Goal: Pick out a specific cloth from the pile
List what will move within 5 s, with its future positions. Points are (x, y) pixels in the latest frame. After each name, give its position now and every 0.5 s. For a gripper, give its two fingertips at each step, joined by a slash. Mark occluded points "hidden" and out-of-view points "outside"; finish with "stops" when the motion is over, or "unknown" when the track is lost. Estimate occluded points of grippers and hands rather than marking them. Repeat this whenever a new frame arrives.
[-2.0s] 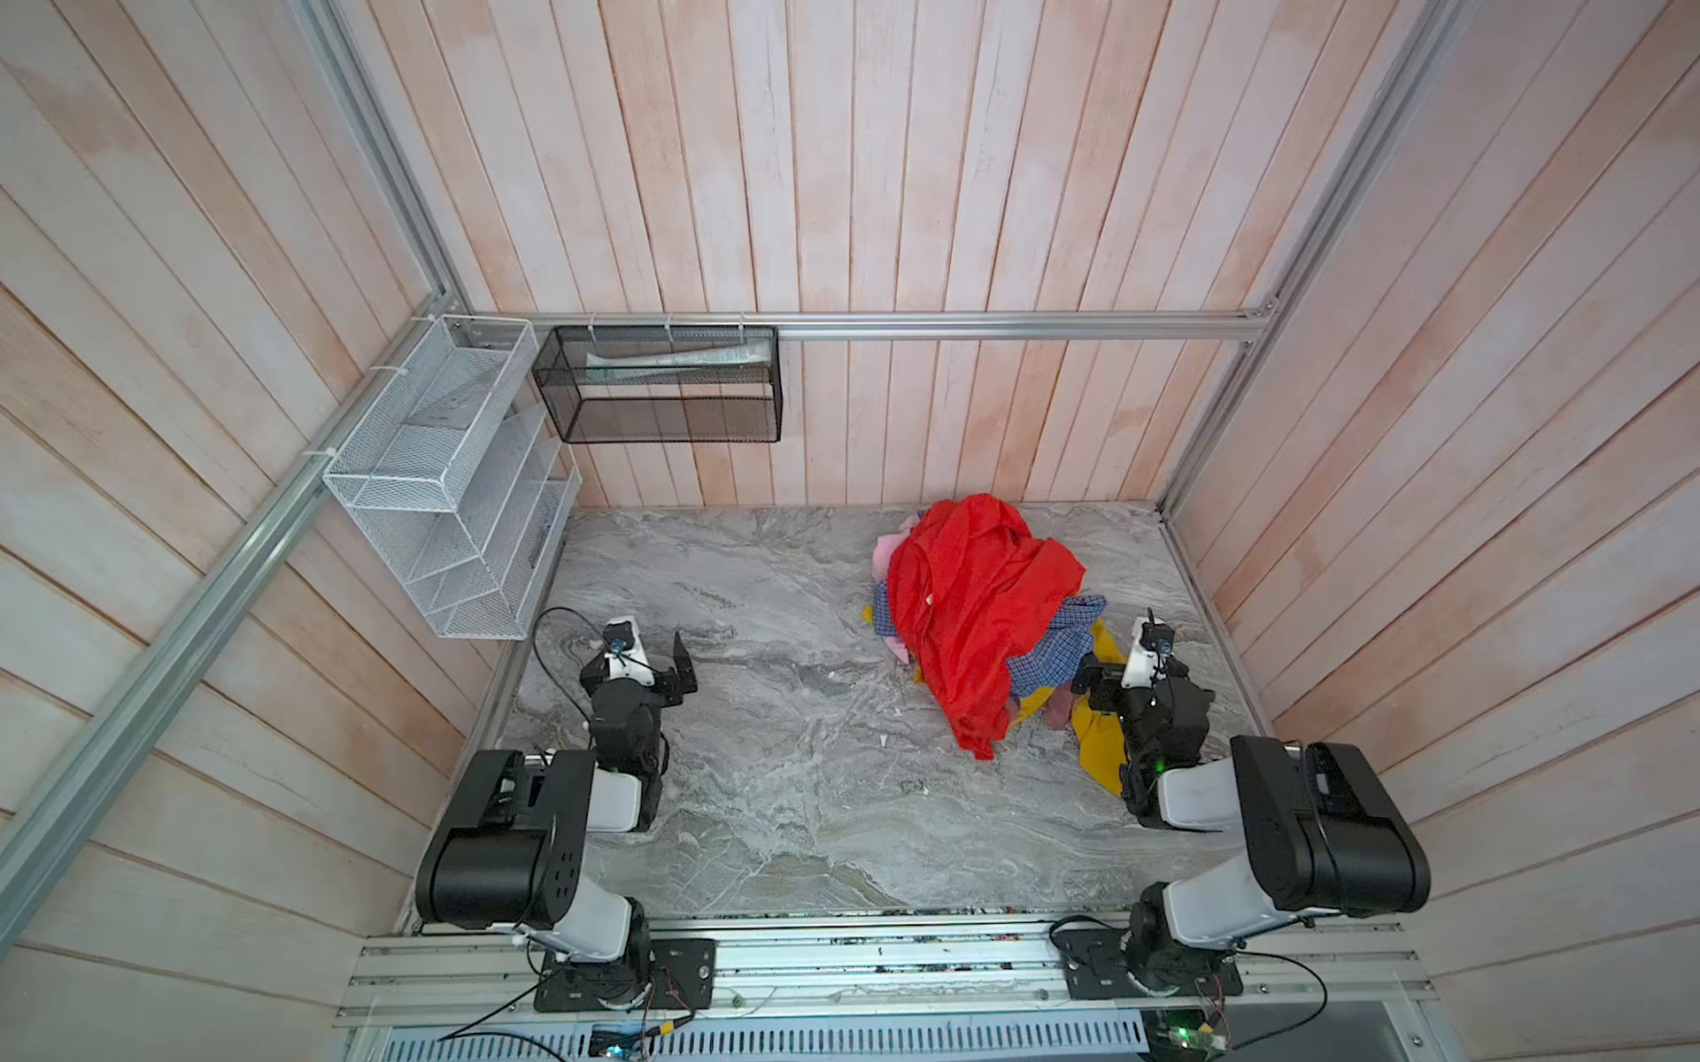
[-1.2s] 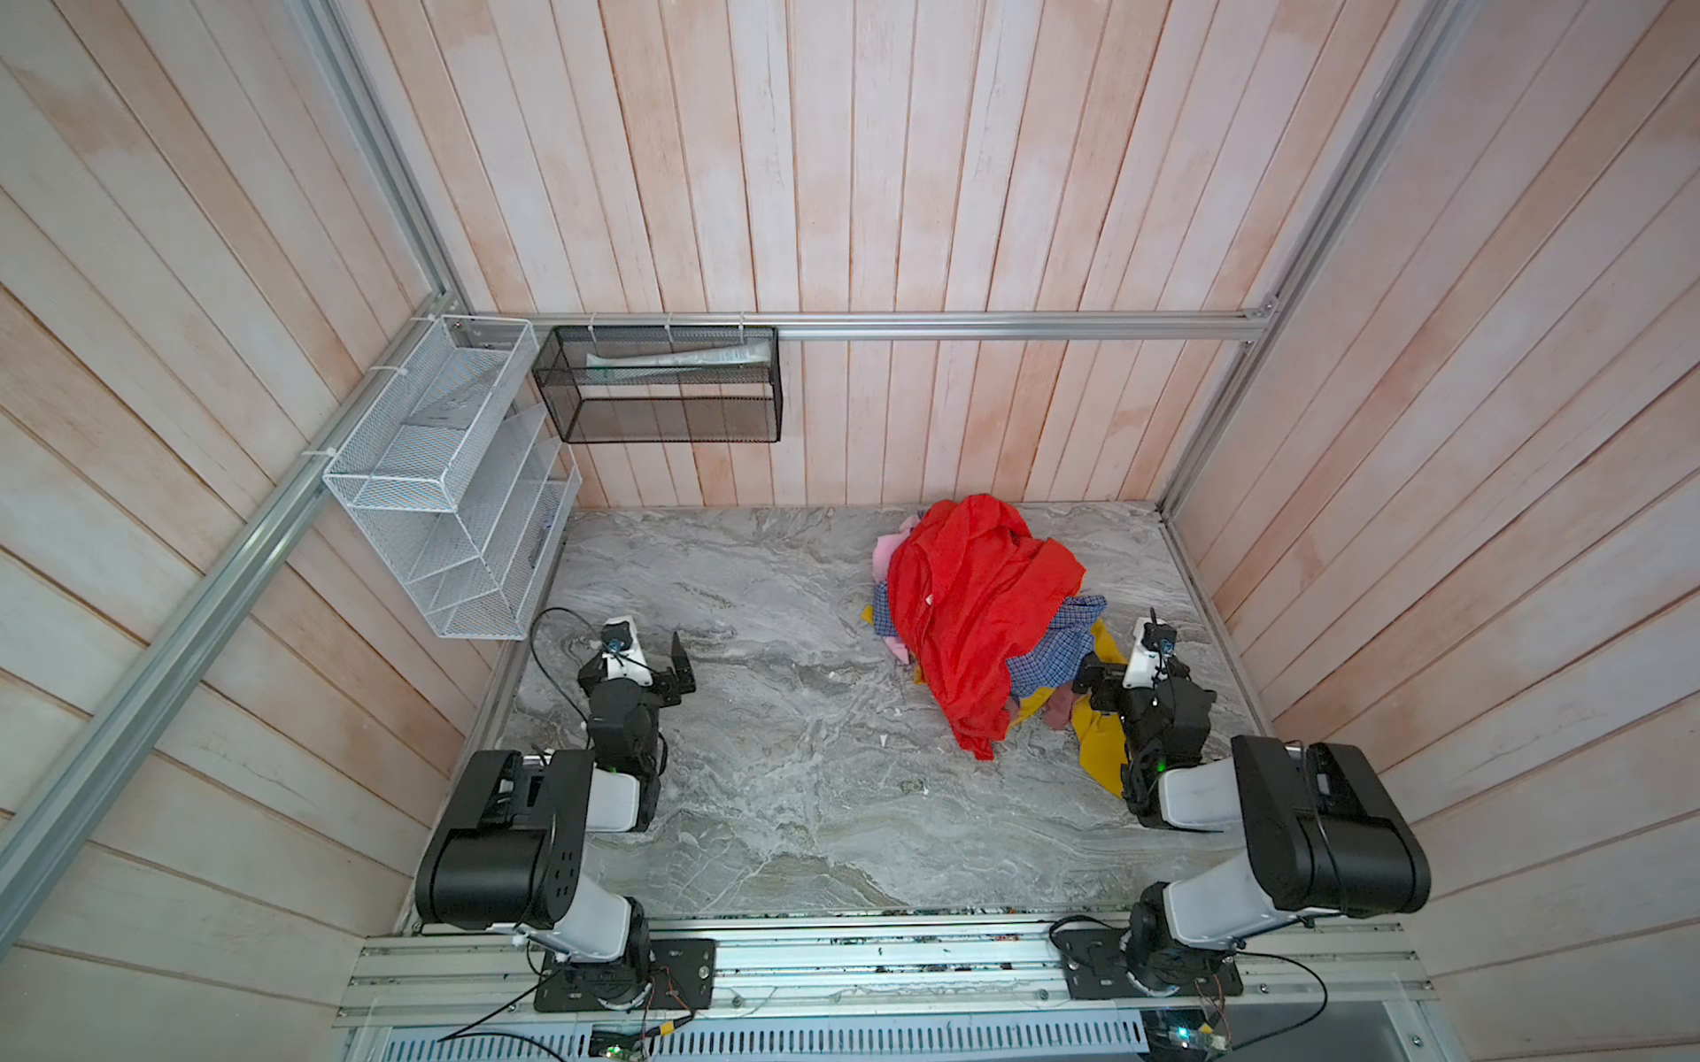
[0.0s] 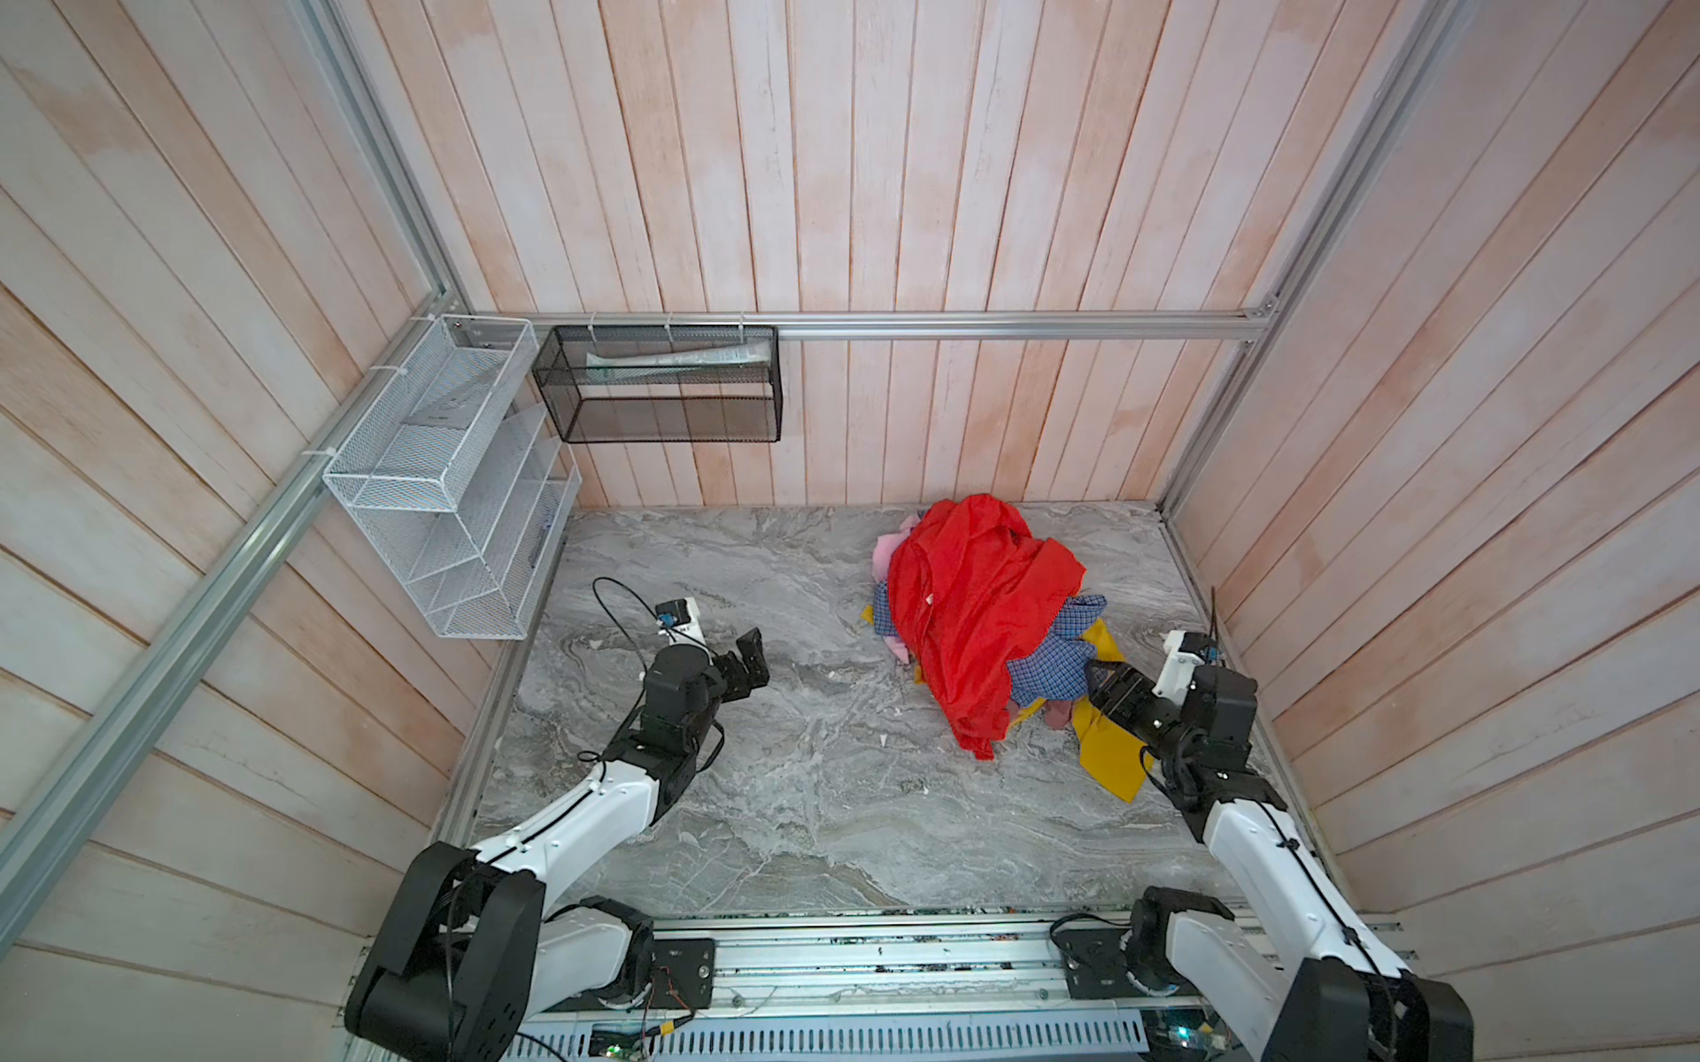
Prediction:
blue checked shirt: (1023, 637) (1023, 637) (1030, 625) (1041, 612) (1055, 599) (1055, 595) (1059, 593) (1064, 579) (1067, 552) (1082, 533) (1098, 500)
robot's left gripper: (698, 648)/(757, 634) (705, 651)/(765, 639) (704, 653)/(765, 641) (794, 620)/(855, 638) (982, 588)/(1023, 646) (1028, 578)/(1067, 637) (1058, 575)/(1088, 625) (1083, 590)/(1085, 592) (1072, 532)/(1074, 534) (1089, 519)/(1091, 520) (1118, 449)/(1119, 450)
robot's right gripper: (1089, 662)/(1117, 682) (1045, 670)/(1064, 686) (1062, 643)/(1062, 643) (1075, 593)/(1075, 593) (1071, 574)/(1071, 574) (1064, 576)/(1064, 576) (1063, 577)/(1063, 577) (1085, 571)/(1098, 570) (1096, 606)/(1140, 613) (1004, 660)/(1037, 658) (1003, 645)/(1030, 647)

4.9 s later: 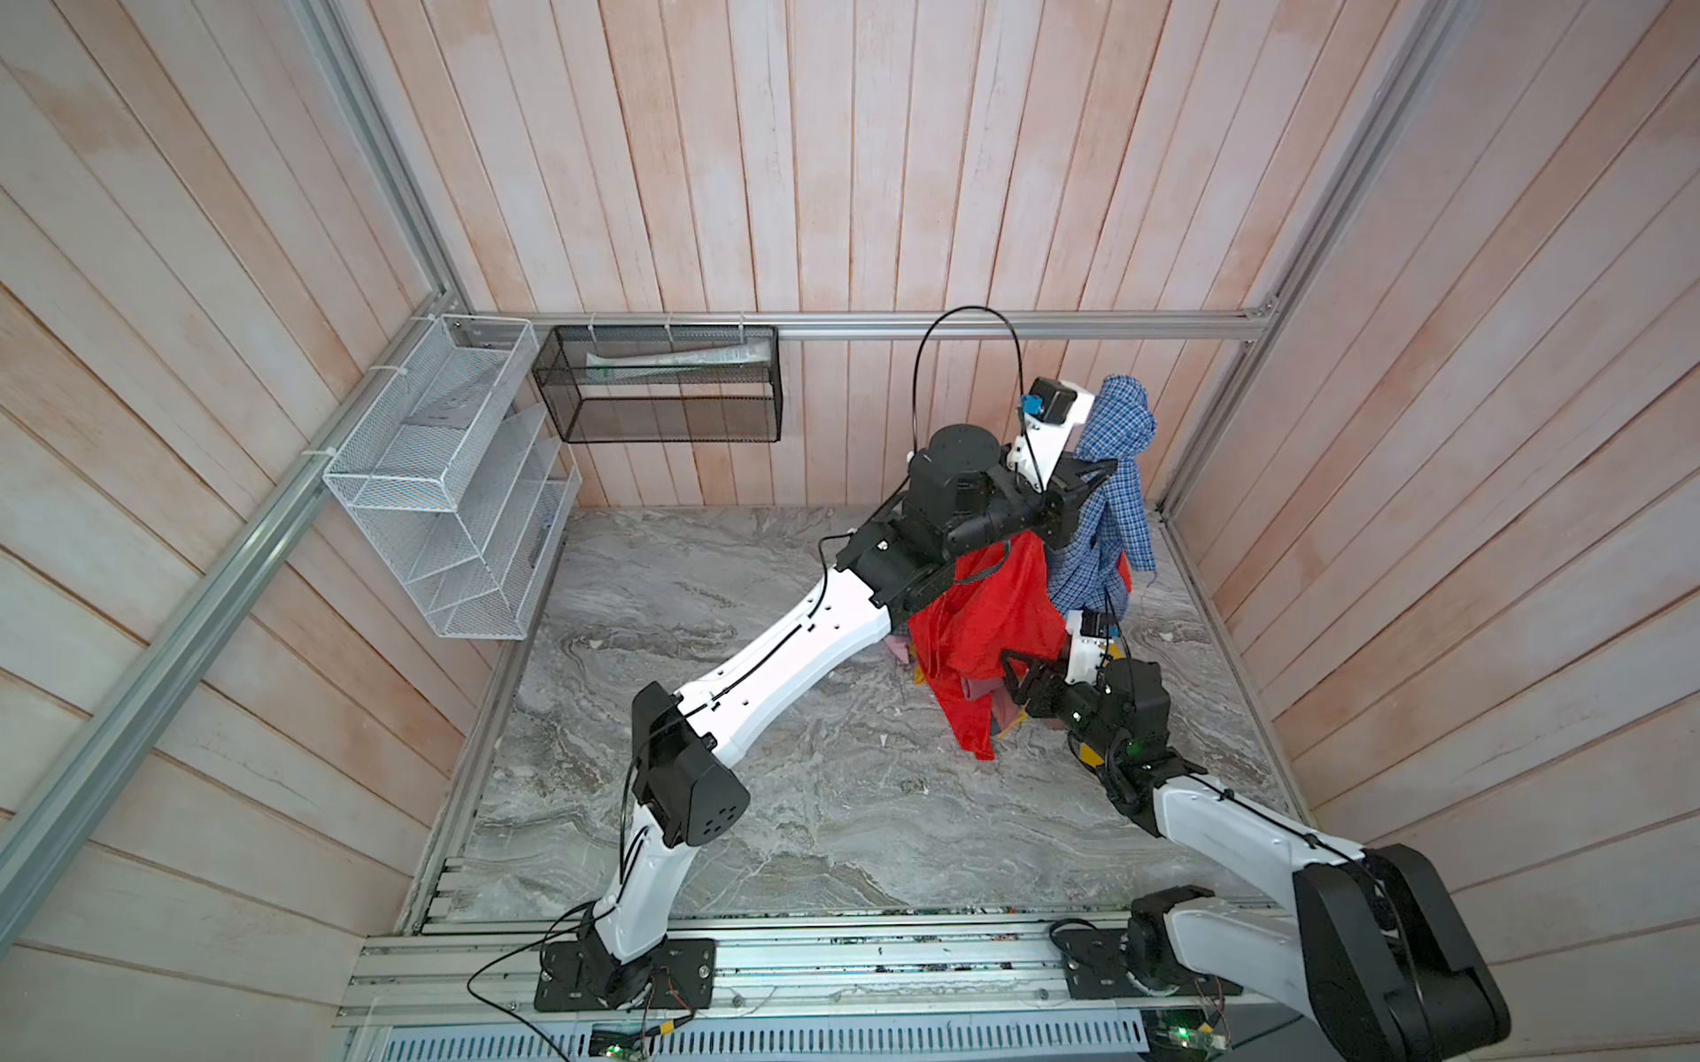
blue checked shirt: (1097, 507) (1100, 472) (1050, 423) (1039, 484) (1065, 555) (1076, 588) (1078, 584) (1083, 586) (1069, 587) (1050, 565) (999, 482)
red cloth: (983, 611) (973, 608) (960, 603) (927, 650) (929, 661) (932, 666) (930, 666) (927, 671) (925, 672) (920, 670) (890, 666)
robot's left gripper: (1114, 463)/(1116, 465) (1113, 405)/(1115, 407) (1042, 322)/(1044, 323) (1072, 358)/(1074, 359) (1118, 481)/(1120, 481) (1134, 531)/(1136, 532) (1110, 518)/(1129, 527) (1076, 512)/(1106, 535) (1076, 565)/(1090, 582) (1056, 537)/(1057, 539) (984, 428)/(986, 430)
robot's right gripper: (1004, 649)/(1032, 651) (1001, 645)/(1027, 648) (1006, 647)/(1036, 653) (1054, 624)/(1105, 627) (1045, 621)/(1100, 612) (1090, 593)/(1115, 592) (1121, 554)/(1122, 553) (1141, 513)/(1142, 512) (1092, 511)/(1092, 510) (1082, 516)/(1096, 508) (1087, 542)/(1143, 526)

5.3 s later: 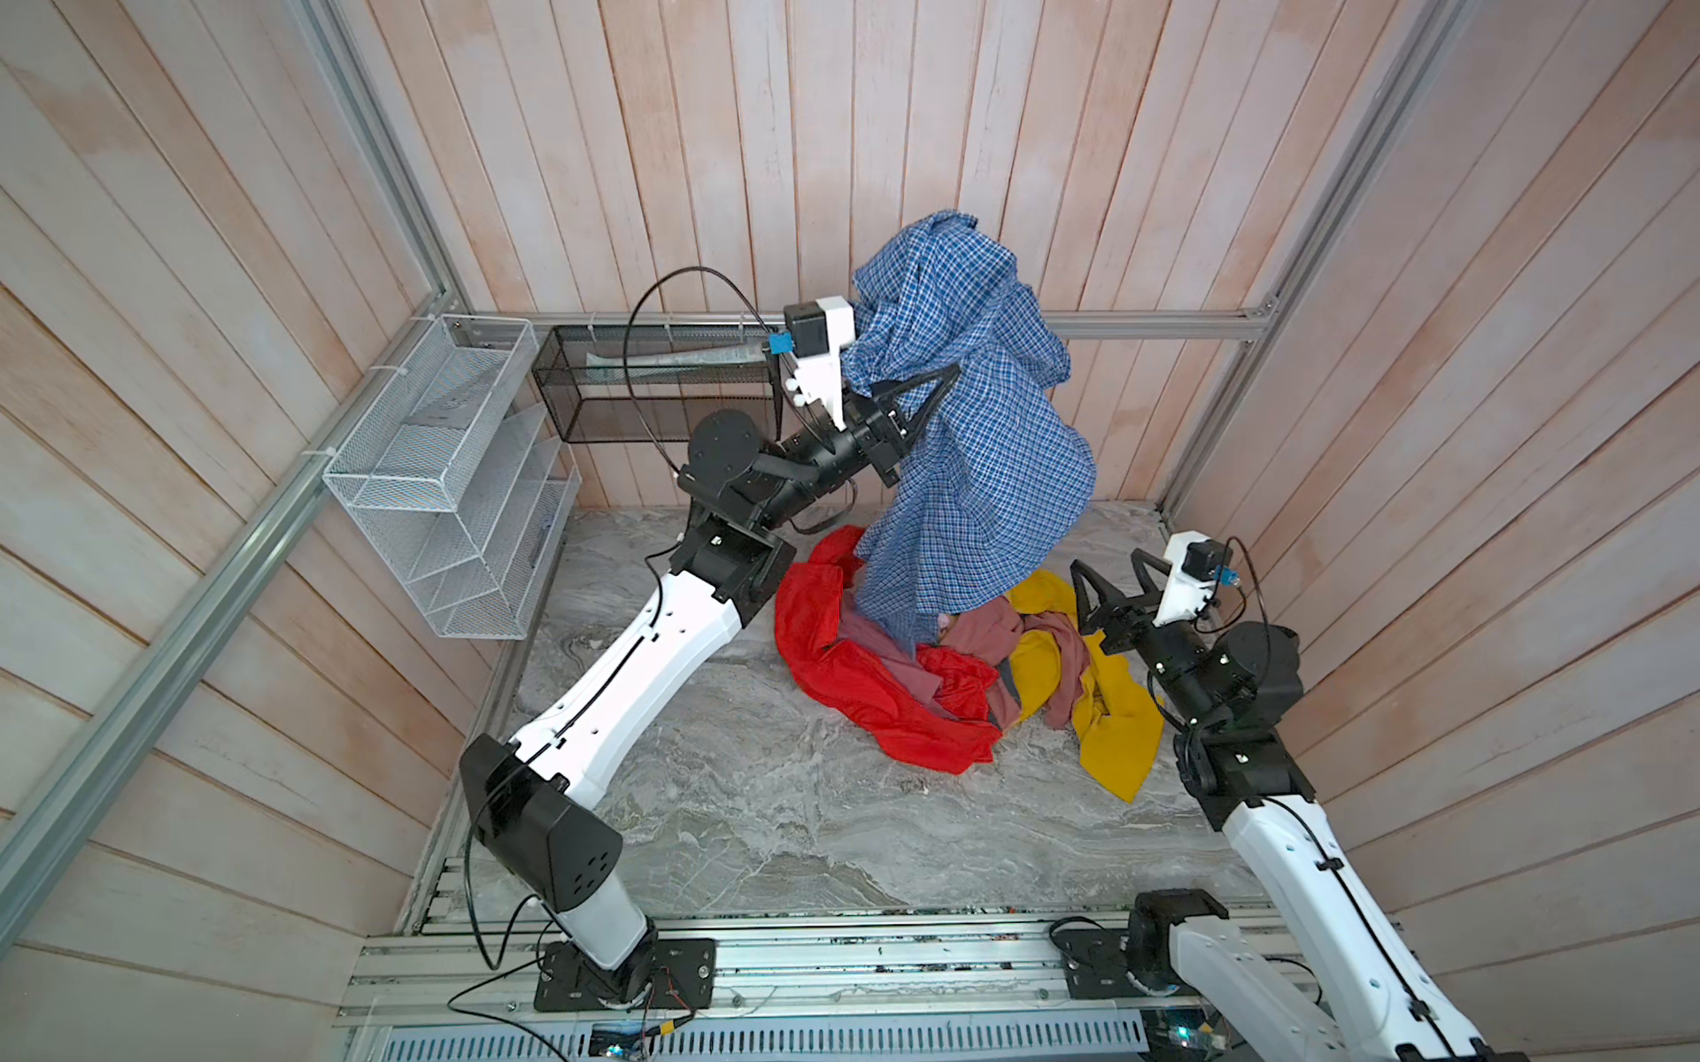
blue checked shirt: (967, 430) (812, 404) (650, 404) (561, 477) (588, 622) (612, 669) (620, 686) (626, 693) (632, 675) (628, 649) (610, 660)
robot's left gripper: (950, 363)/(953, 366) (772, 297)/(777, 300) (558, 230)/(567, 231) (548, 382)/(555, 382) (567, 525)/(572, 524) (601, 632)/(605, 630) (615, 703)/(634, 687) (629, 750)/(664, 717) (636, 728)/(687, 693) (626, 695)/(664, 666) (614, 711)/(647, 684)
robot's right gripper: (1077, 565)/(1131, 554) (1018, 603)/(1061, 592) (997, 608)/(1038, 596) (992, 611)/(1032, 597) (986, 614)/(1026, 599) (980, 618)/(1020, 604) (979, 619)/(1019, 603) (976, 618)/(1014, 601) (979, 618)/(1019, 602) (989, 618)/(1033, 604) (997, 618)/(1043, 605)

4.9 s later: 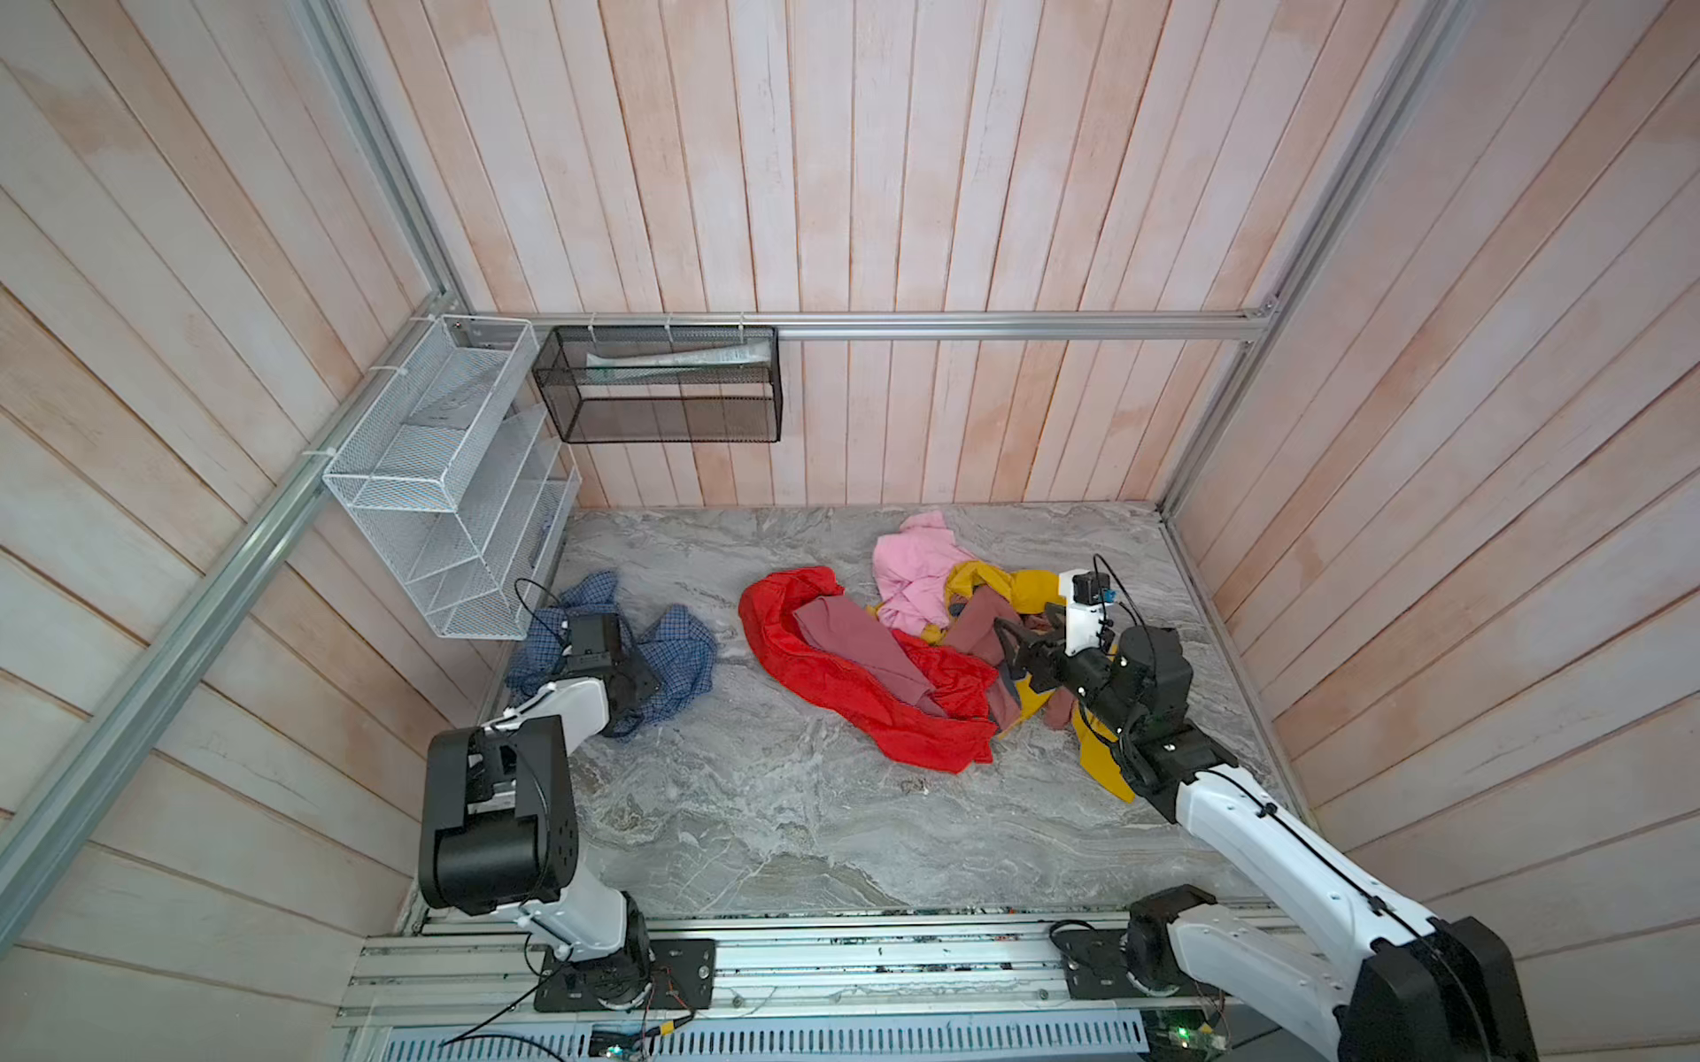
blue checked shirt: (611, 656) (608, 673) (605, 680) (603, 682) (603, 683) (600, 685) (600, 688) (600, 688) (602, 685) (623, 649) (652, 584)
robot's left gripper: (614, 707)/(647, 680) (612, 729)/(647, 698) (605, 731)/(654, 685) (592, 715)/(640, 663) (590, 723)/(641, 667) (644, 670)/(708, 629) (717, 679)/(785, 676) (682, 640)/(752, 643) (575, 700)/(640, 665) (620, 670)/(649, 657) (638, 589)/(671, 580)
robot's right gripper: (997, 618)/(1043, 605) (1001, 617)/(1046, 605) (1019, 610)/(1070, 600) (1064, 602)/(1126, 598) (1071, 599)/(1133, 597) (1073, 599)/(1135, 597) (1072, 615)/(1134, 613) (1069, 620)/(1130, 618) (1067, 614)/(1128, 611) stops

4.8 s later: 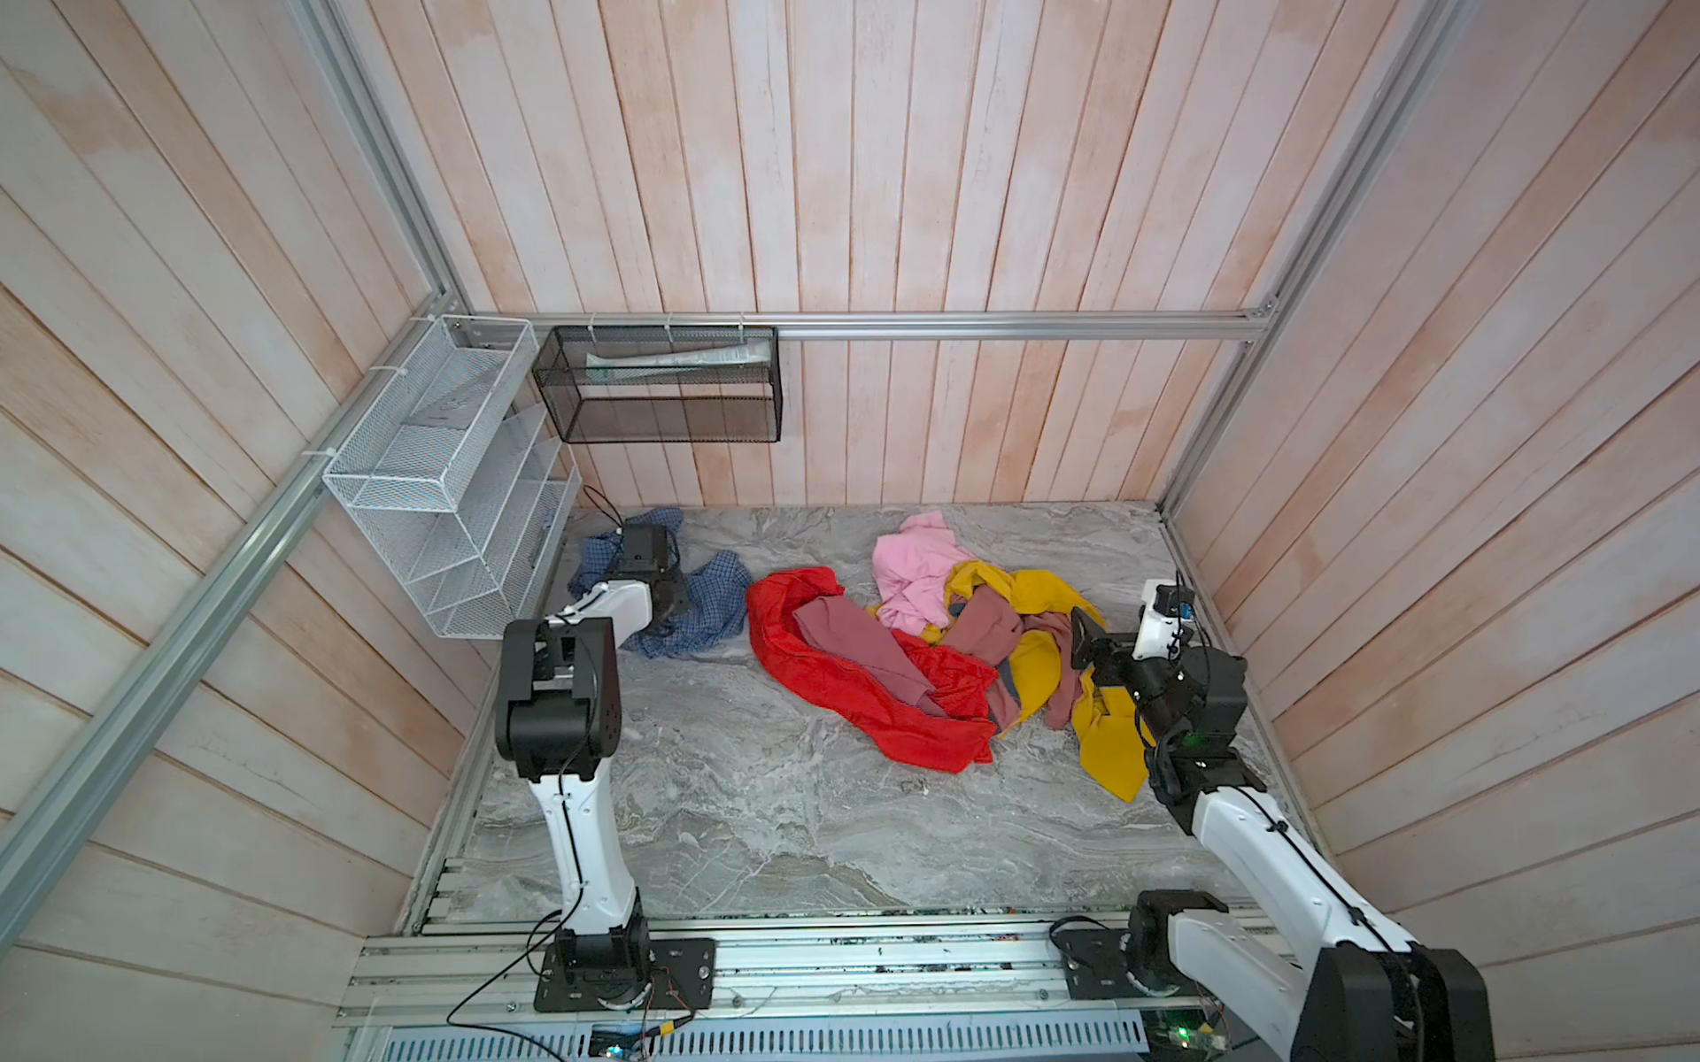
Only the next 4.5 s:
red cloth: (863, 674) (861, 674) (861, 674) (861, 674) (878, 677) (918, 688) stops
yellow cloth: (1060, 666) (1060, 666) (1060, 666) (1060, 666) (1061, 665) (1069, 656) (1075, 642) stops
dusty rose cloth: (935, 650) (935, 650) (935, 650) (935, 650) (944, 651) (972, 653) stops
robot's left gripper: (646, 605)/(675, 597) (627, 597)/(660, 588) (618, 606)/(655, 596) (618, 564)/(676, 550) (762, 631)/(808, 628) (853, 642)/(893, 639) (825, 626)/(879, 631) (687, 652)/(753, 657) (610, 665)/(676, 656) (612, 649)/(678, 640)
robot's right gripper: (1077, 609)/(1138, 608) (1082, 604)/(1145, 603) (1079, 607)/(1140, 606) (1072, 610)/(1132, 607) (1071, 610)/(1131, 607) (1073, 608)/(1134, 606) (1075, 614)/(1137, 611) (1080, 639)/(1142, 640) (1096, 639)/(1154, 643) (1082, 646)/(1140, 648)

